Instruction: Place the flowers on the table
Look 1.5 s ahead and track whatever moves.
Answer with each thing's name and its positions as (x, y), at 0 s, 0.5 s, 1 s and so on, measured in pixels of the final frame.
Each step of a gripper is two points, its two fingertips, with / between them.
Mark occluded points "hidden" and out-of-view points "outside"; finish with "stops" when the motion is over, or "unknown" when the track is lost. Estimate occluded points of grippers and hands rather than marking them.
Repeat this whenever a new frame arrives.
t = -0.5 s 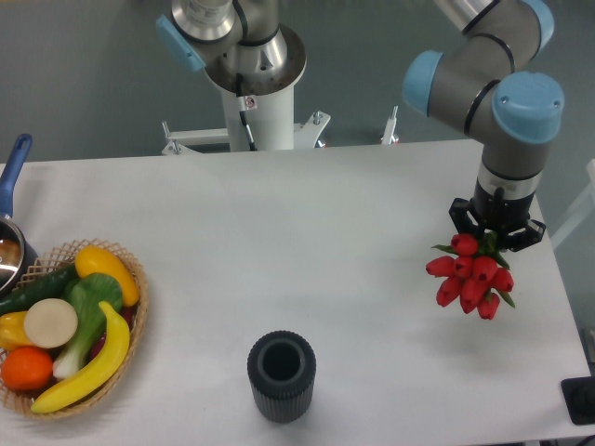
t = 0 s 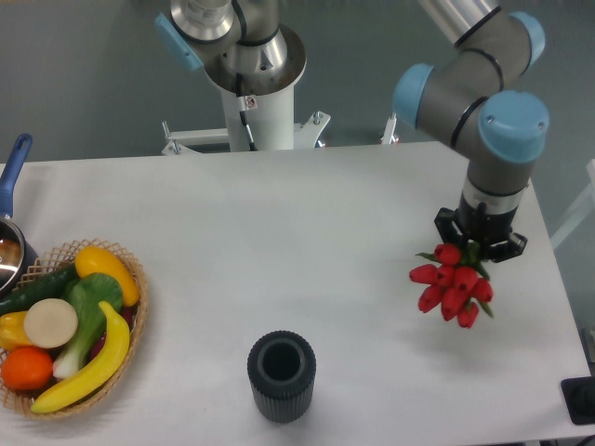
red tulip bouquet: (456, 278) (414, 295) (401, 324) (401, 324)
black robot gripper: (470, 249)/(481, 253) (429, 268)/(440, 271) (399, 274)/(453, 297) (425, 270)/(483, 289)

